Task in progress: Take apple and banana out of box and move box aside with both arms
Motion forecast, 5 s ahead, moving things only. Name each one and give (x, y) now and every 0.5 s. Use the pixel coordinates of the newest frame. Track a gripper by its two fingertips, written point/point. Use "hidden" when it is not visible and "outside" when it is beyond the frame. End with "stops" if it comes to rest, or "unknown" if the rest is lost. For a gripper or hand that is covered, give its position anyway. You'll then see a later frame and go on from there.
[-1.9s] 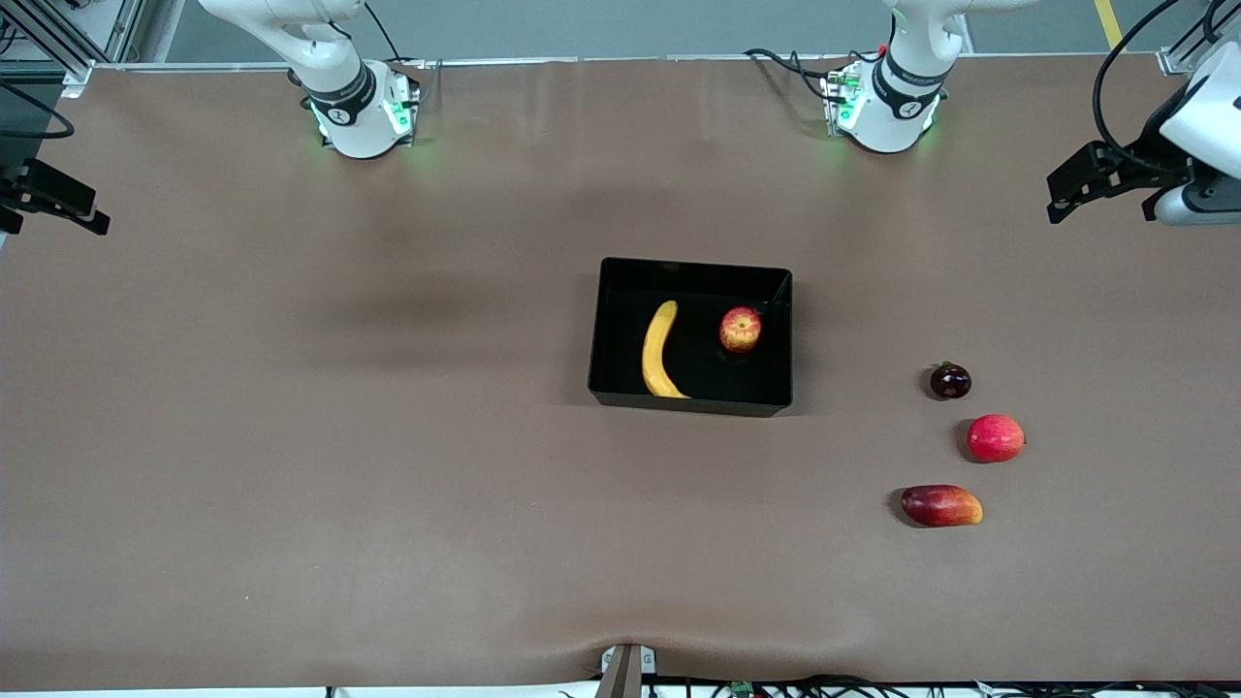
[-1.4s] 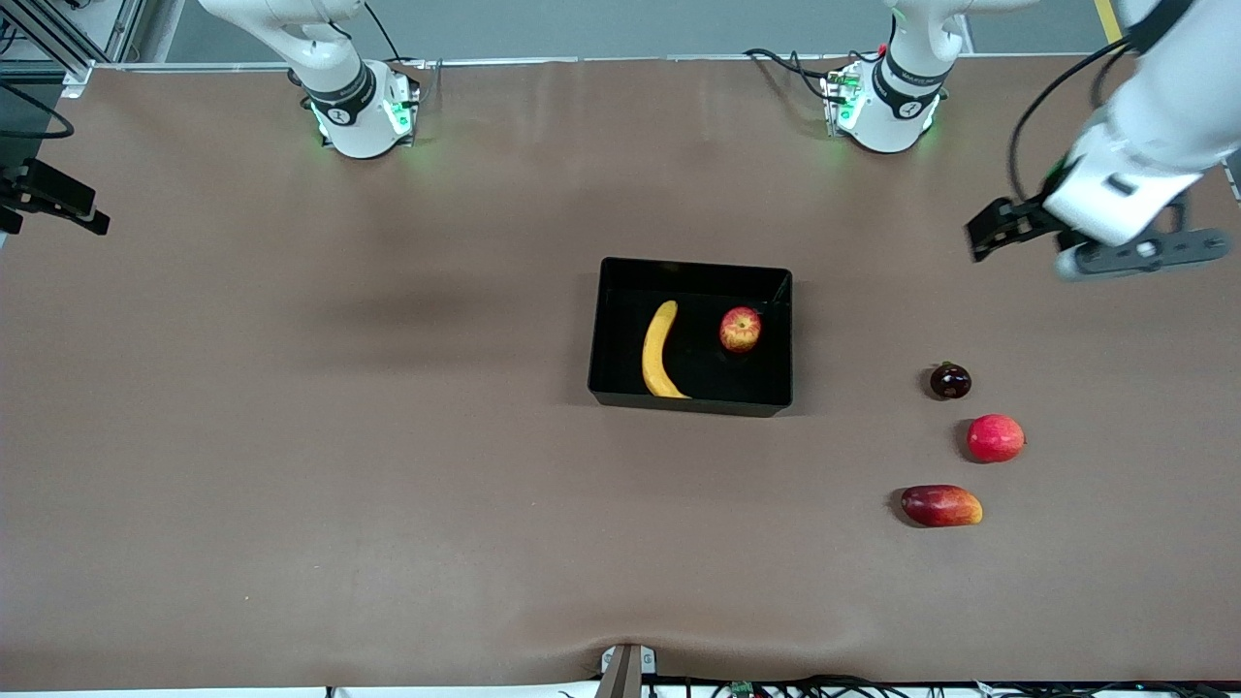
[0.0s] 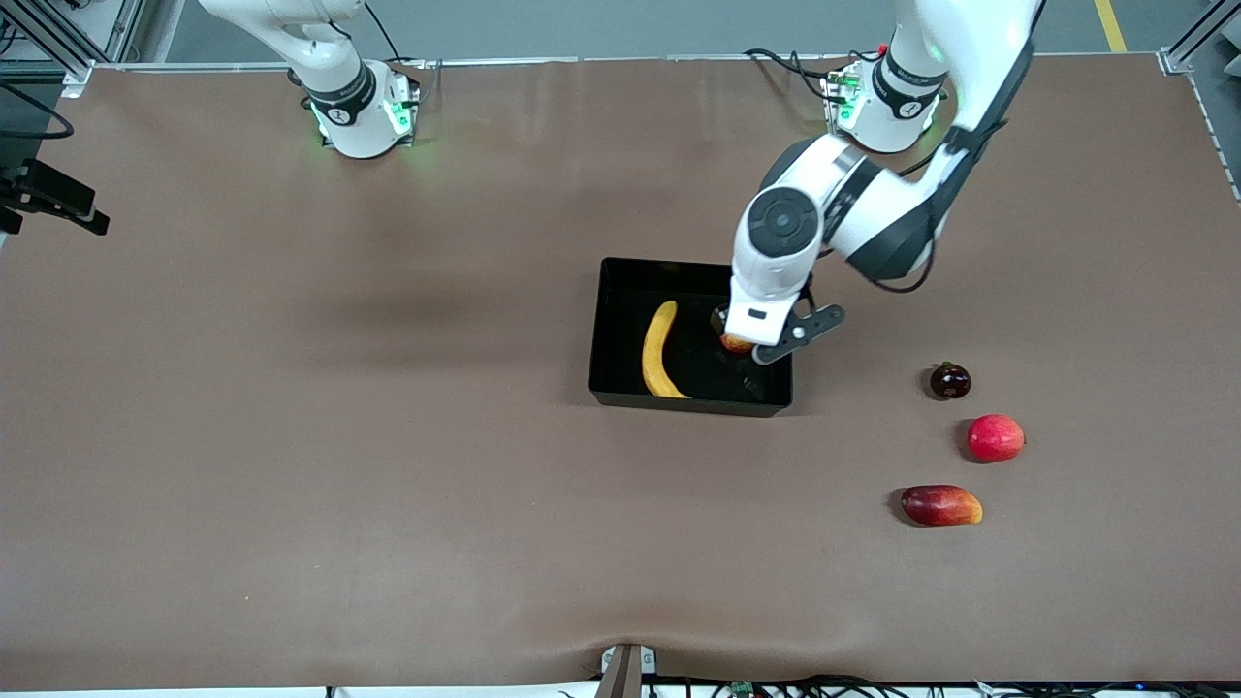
red-yellow apple: (741, 330) (741, 330) (742, 330) (747, 330) (759, 328) (784, 321) (803, 316) hidden (941, 421) stops
robot's left gripper: (734, 324)/(783, 296) (717, 340)/(759, 309) (720, 345)/(759, 314) (723, 340)/(762, 309) (731, 335)/(763, 310) (730, 332)/(765, 302) (788, 341)/(828, 307) (910, 385)/(953, 358) (910, 412)/(956, 401) (917, 420)/(963, 414) (911, 423)/(964, 417)
robot's right gripper: (24, 227)/(105, 228) (24, 227)/(105, 228) (25, 229)/(107, 230) (34, 234)/(114, 235) (41, 238)/(121, 238) (57, 250)/(134, 250) (113, 273)/(185, 268) (326, 308)/(390, 305) (462, 334)/(522, 330) (447, 343)/(507, 341) (431, 350)/(490, 351)

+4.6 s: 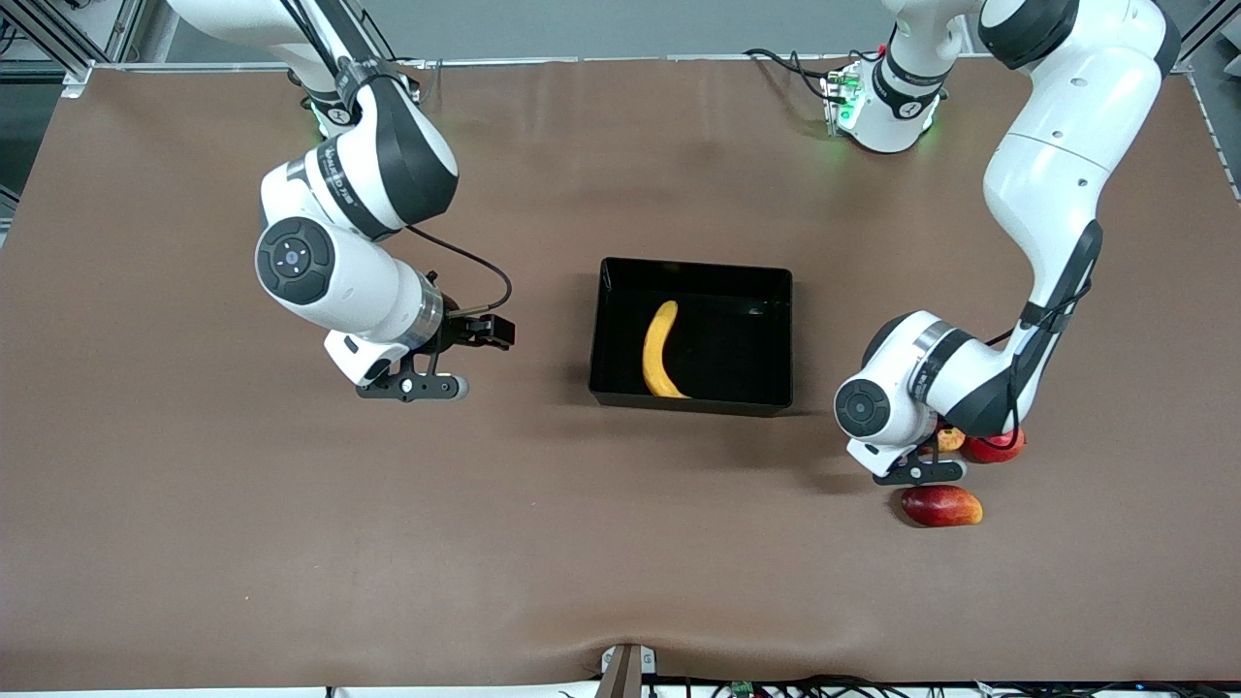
yellow banana: (659, 351) (659, 351) (659, 351) (659, 351) (659, 351) (659, 351) (659, 351) (664, 347) (702, 346) (787, 363) (854, 385)
robot's left gripper: (917, 420)/(962, 415) (906, 424)/(961, 418) (857, 403)/(919, 393) (741, 345)/(802, 344) (647, 350)/(702, 354) (633, 355)/(684, 359) (630, 350)/(672, 353) (641, 351)/(661, 351) (660, 331)/(683, 331) (769, 353)/(793, 355) (842, 363)/(866, 368)
robot's right gripper: (445, 344)/(505, 343) (430, 351)/(489, 351) (434, 347)/(493, 350) (438, 339)/(498, 340) (459, 338)/(519, 337) (463, 339)/(522, 338) (463, 339)/(522, 338) (472, 337)/(530, 336) (507, 340)/(563, 338) (529, 350)/(582, 347) (565, 332)/(616, 329)

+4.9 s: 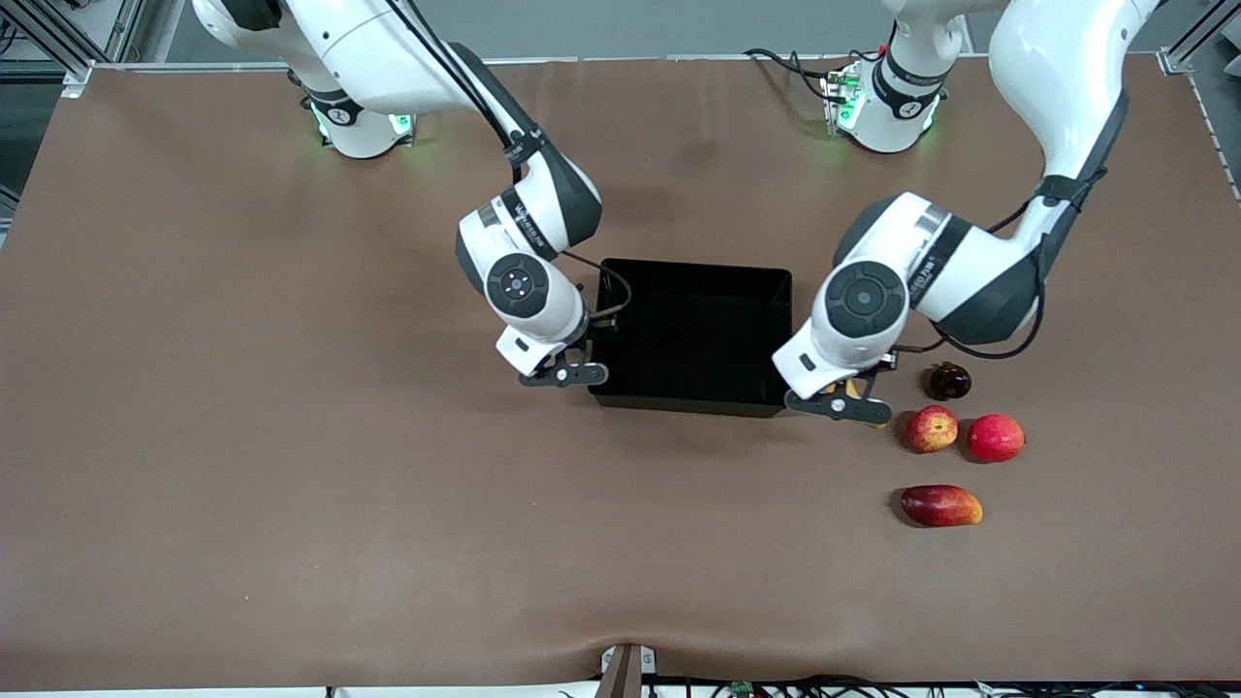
yellow banana: (853, 378) (856, 410) (859, 442) (859, 445) stops
black box: (692, 337) (692, 336) (692, 335) (579, 349) (464, 363) (350, 378) (292, 368) (280, 366) stops
robot's left gripper: (827, 360)/(851, 364) (855, 399)/(878, 405) (843, 427)/(864, 434) (841, 441)/(862, 447) (838, 438)/(895, 448) (897, 401)/(970, 401) (982, 301)/(1072, 287) (989, 248)/(1084, 230) (1028, 248)/(1121, 232) (1043, 224)/(1132, 215) (1035, 211)/(1122, 205)
robot's right gripper: (557, 339)/(609, 335) (592, 316)/(621, 314) (595, 320)/(599, 320) (508, 331)/(511, 331) (367, 361)/(371, 361) (250, 370)/(253, 370) (195, 352)/(197, 351) (183, 352)/(202, 351) (117, 383)/(168, 371) (116, 391)/(175, 392) (72, 289)/(145, 289)

